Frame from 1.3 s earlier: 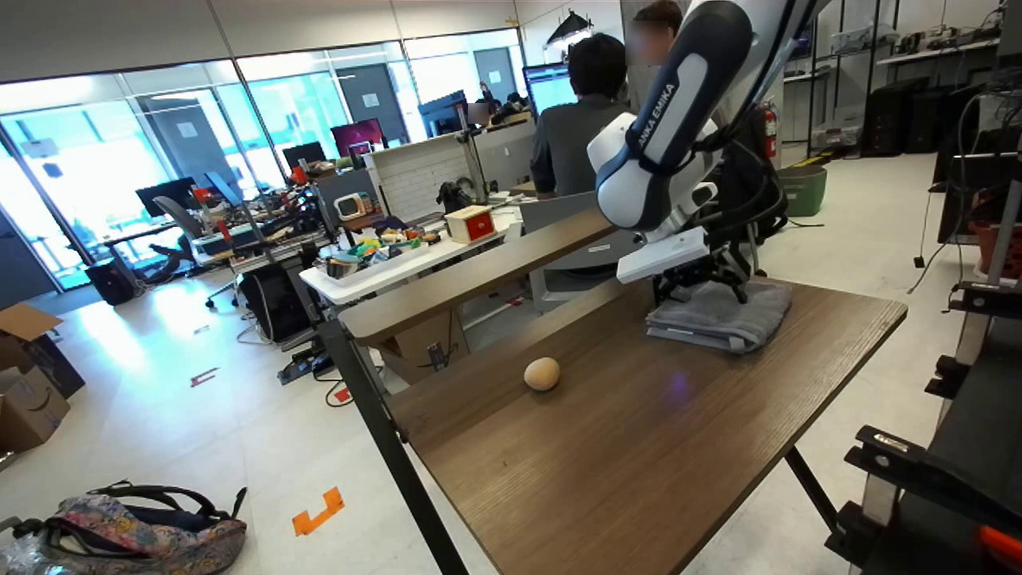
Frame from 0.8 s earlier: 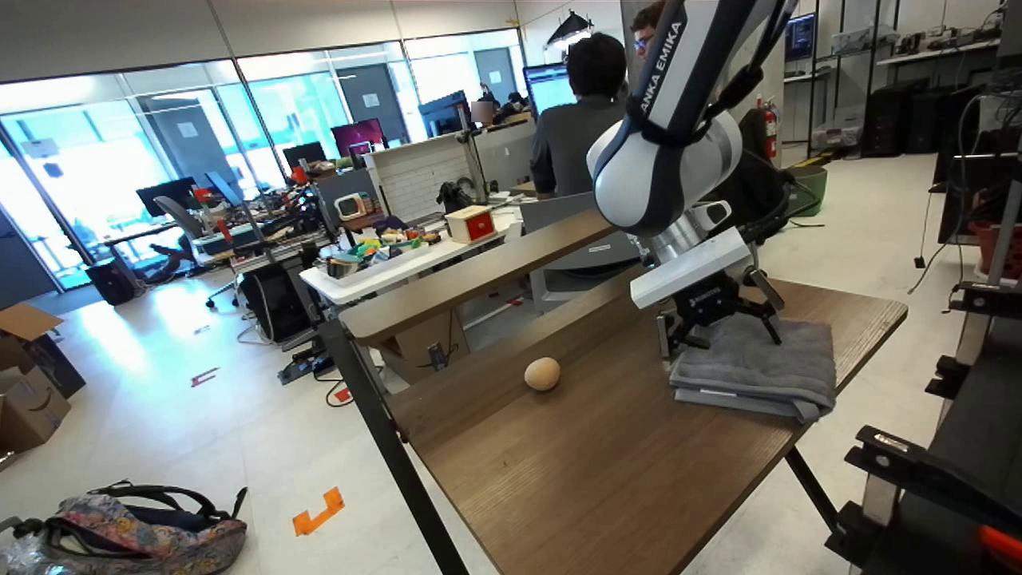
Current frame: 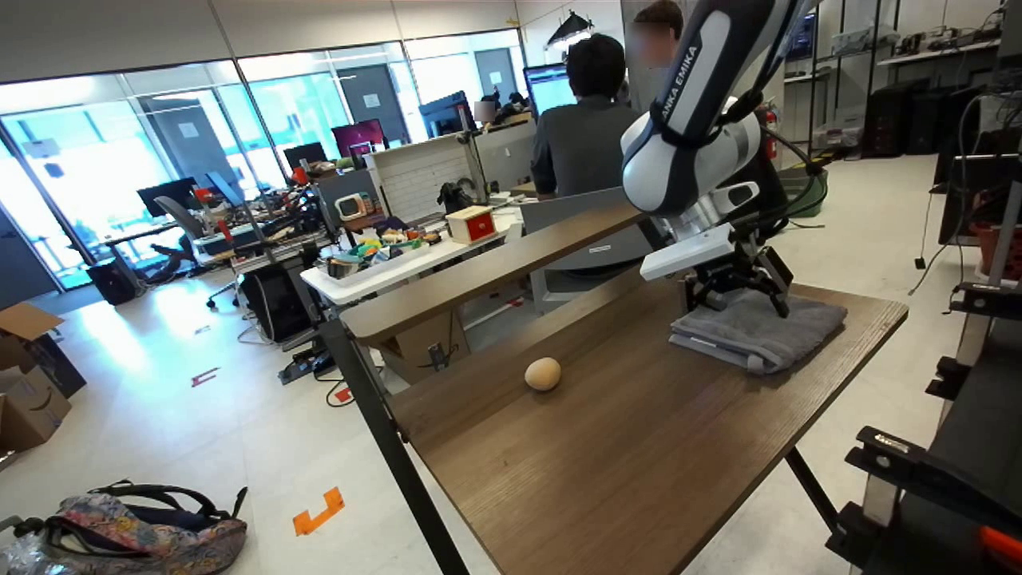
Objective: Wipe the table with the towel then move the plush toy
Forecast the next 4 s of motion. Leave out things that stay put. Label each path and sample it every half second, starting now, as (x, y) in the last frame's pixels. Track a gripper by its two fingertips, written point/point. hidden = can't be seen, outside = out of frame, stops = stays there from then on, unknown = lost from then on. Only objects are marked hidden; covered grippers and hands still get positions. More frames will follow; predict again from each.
folded gray towel: (759, 327) (727, 318) (688, 316) (669, 317) (678, 328) (673, 343) (677, 359) (689, 369) (701, 379)
gripper: (785, 313)/(730, 325) (761, 313)/(710, 317) (694, 321)/(649, 311) (700, 319)/(655, 311) (713, 324)/(664, 323) (697, 336)/(644, 332) (706, 343)/(645, 341) (734, 362)/(664, 362) (682, 352)/(612, 335)

